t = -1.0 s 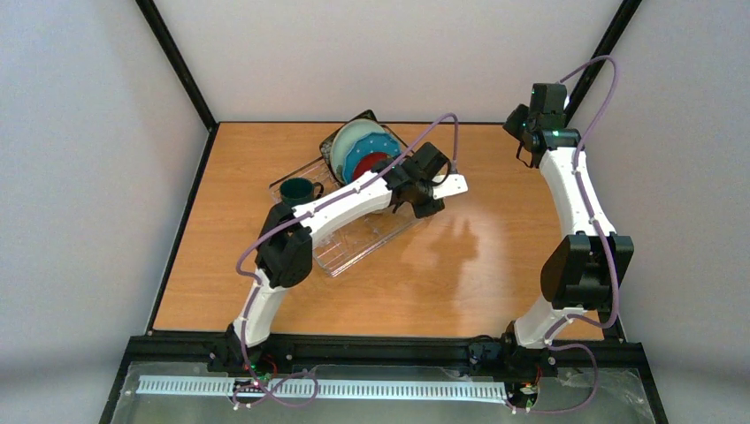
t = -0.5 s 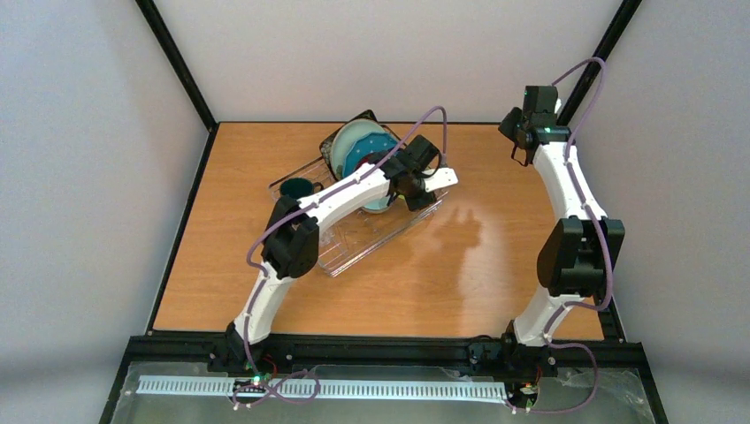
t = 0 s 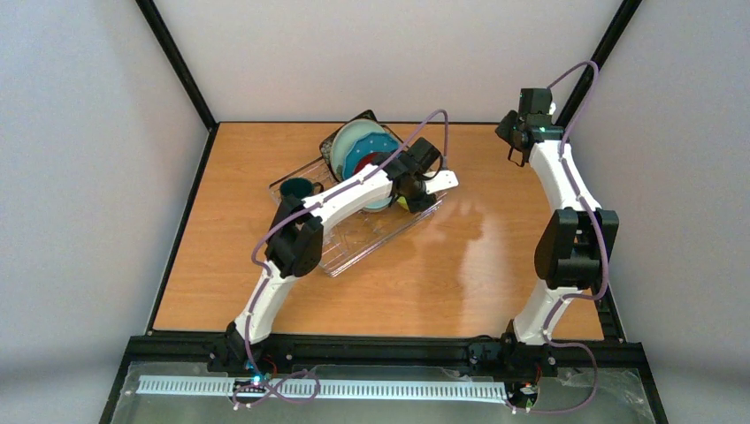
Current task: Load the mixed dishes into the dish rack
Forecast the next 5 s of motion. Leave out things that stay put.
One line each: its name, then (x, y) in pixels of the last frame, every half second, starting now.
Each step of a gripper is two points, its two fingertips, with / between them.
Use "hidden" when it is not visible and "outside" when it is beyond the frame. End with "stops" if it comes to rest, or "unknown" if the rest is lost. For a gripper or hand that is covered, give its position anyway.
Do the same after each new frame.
left gripper: (414, 207)/(420, 205) (411, 207)/(424, 201) (413, 199)/(427, 191) (402, 166)/(417, 159) (329, 192)/(341, 183) (317, 218)/(328, 208) (308, 240)/(318, 230) (309, 243)/(321, 234) (310, 245)/(323, 236) (311, 248)/(323, 239) (312, 248)/(321, 242)
right gripper: (496, 131)/(506, 139) (495, 129)/(505, 137) (496, 125)/(507, 133) (480, 114)/(491, 121) (445, 134)/(457, 139) (431, 143)/(443, 148) (419, 151)/(431, 156) (417, 151)/(429, 156) (414, 157)/(426, 160) stops

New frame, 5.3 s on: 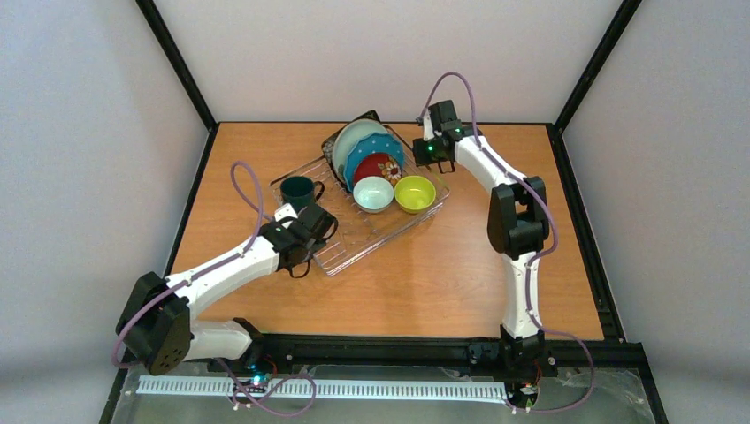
lime green bowl: (415, 194) (418, 201) (428, 207) (439, 213) (440, 216) (442, 220) (439, 223) stops
wire dish rack: (360, 198) (364, 200) (376, 199) (387, 198) stops
light blue bowl: (374, 194) (377, 198) (387, 199) (398, 198) stops
dark green mug: (300, 192) (303, 189) (318, 180) (332, 171) (336, 169) stops
clear drinking glass: hidden (316, 225) (324, 214) (332, 204) (333, 203) stops
red floral plate: (377, 173) (382, 177) (395, 179) (407, 181) (411, 183) stops
blue dotted plate: (375, 162) (381, 166) (397, 168) (412, 169) (416, 172) stops
pale green plate: (363, 150) (370, 152) (389, 152) (408, 153) (413, 155) (417, 157) stops
dark patterned square plate: (356, 145) (364, 147) (383, 147) (402, 147) (407, 149) (413, 151) stops
left gripper: (312, 248)/(319, 244) (308, 245)/(315, 242) (312, 231)/(319, 228) (316, 216)/(323, 215) (316, 213)/(323, 213) (316, 210)/(323, 210) (316, 208)/(325, 208) (312, 203)/(327, 203) (302, 184)/(318, 183) (284, 158)/(299, 156) (255, 165)/(268, 163)
right gripper: (416, 162)/(423, 162) (421, 169)/(428, 168) (435, 176)/(442, 175) (449, 183)/(457, 182) (453, 189)/(460, 189) (456, 196)/(463, 195) (454, 201)/(464, 201) (453, 196)/(465, 196) (454, 157)/(465, 159) (474, 141)/(486, 144) (496, 143)/(507, 148)

